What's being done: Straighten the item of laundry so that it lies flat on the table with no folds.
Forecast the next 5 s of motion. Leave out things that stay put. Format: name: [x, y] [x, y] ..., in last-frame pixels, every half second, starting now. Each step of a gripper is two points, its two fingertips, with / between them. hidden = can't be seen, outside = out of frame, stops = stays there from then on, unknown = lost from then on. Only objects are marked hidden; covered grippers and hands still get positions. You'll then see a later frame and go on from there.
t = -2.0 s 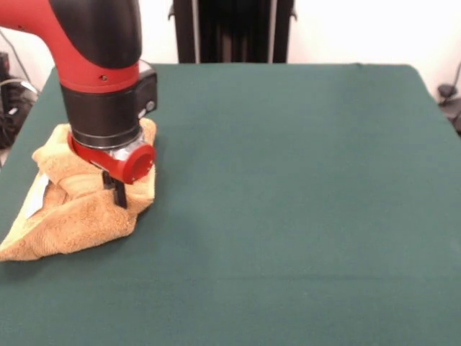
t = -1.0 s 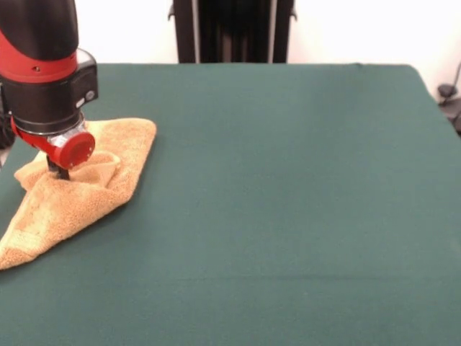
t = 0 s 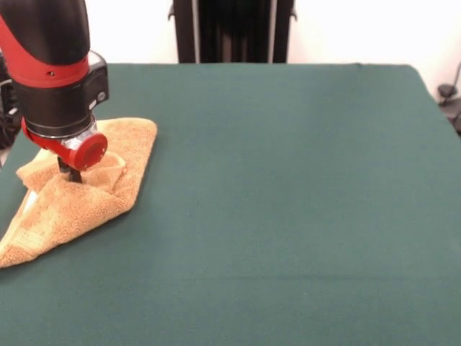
orange towel: [76, 190] [77, 190] [82, 189] [84, 186] [84, 185] [85, 185] [85, 184] [84, 181] [80, 167] [80, 149] [86, 139]
robot gripper: [71, 180]/[78, 185] [79, 180]/[85, 185] [110, 190]/[116, 194] [125, 192]/[131, 197] [126, 191]/[133, 195] [127, 190]/[134, 195] [128, 191]/[135, 195] [133, 183]/[139, 187] [142, 149]/[148, 153] [125, 107]/[131, 111] [118, 88]/[124, 92]

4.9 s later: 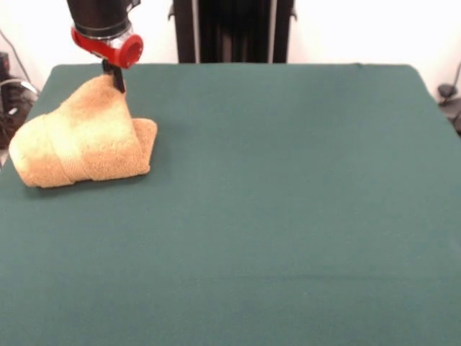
orange towel: [85, 139] [89, 140] [81, 147] [78, 153] [77, 154] [75, 156] [65, 171] [46, 213] [32, 233] [22, 203] [14, 155]
robot gripper: [115, 87]/[121, 92] [125, 90]/[130, 94] [115, 107]/[121, 111] [110, 115]/[117, 119] [109, 118]/[115, 122] [108, 121]/[114, 124] [99, 132]/[105, 136] [71, 169]/[77, 173] [52, 196]/[58, 200] outside outside

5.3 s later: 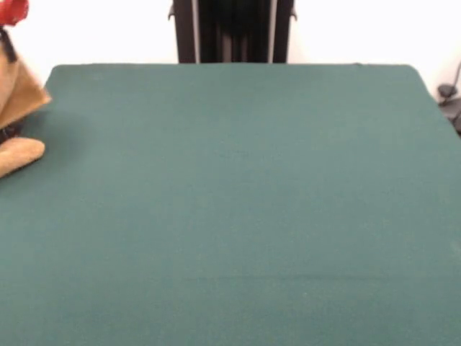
orange towel: [11, 112] [47, 99] [75, 109] [101, 115] [127, 118] [165, 116] [197, 113] [196, 118] [194, 125] [190, 126] [189, 127]
robot gripper: [7, 60]/[14, 61] [80, 58]/[87, 59] [135, 68]/[141, 68] [175, 70]/[182, 71] [210, 69]/[217, 70] [253, 68]/[260, 68] [287, 68]/[293, 68] [279, 68]/[286, 69] [254, 76]/[261, 78] [230, 83]/[236, 85] [224, 86]/[230, 88]

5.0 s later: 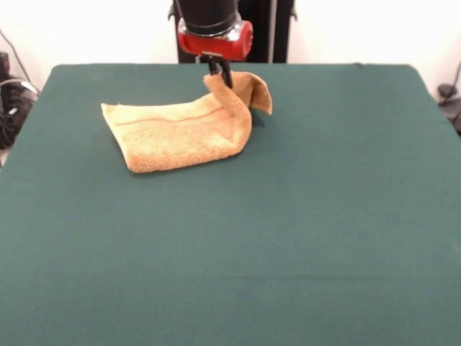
orange towel: [189, 127] [187, 126] [184, 125] [180, 121] [174, 102] [169, 83] [165, 74] [164, 58] [172, 32] [177, 32] [184, 34]
robot gripper: [224, 86]/[230, 88] [217, 84]/[223, 86] [210, 82]/[216, 85] [203, 72]/[209, 74] [189, 43]/[195, 44] [175, 16]/[182, 18] [169, 9]/[176, 12] outside outside outside outside

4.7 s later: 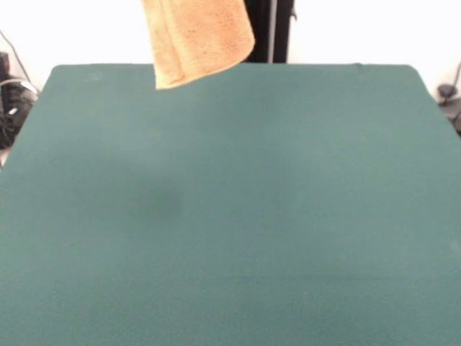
orange towel: [197, 31] [175, 36] [165, 50] [176, 52] [150, 58] [103, 79] [82, 98] [79, 100] [71, 94] [81, 70] [77, 52]

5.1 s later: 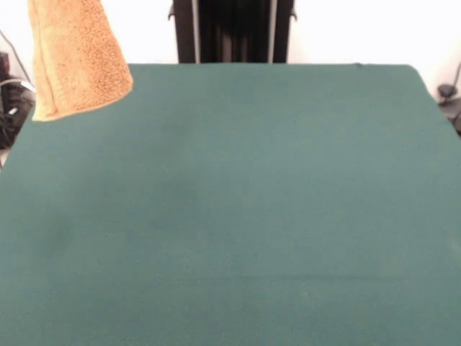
orange towel: [75, 50] [87, 45] [19, 42] [21, 42] [38, 47] [125, 55] [184, 64] [210, 67] [219, 63] [229, 63] [239, 67]

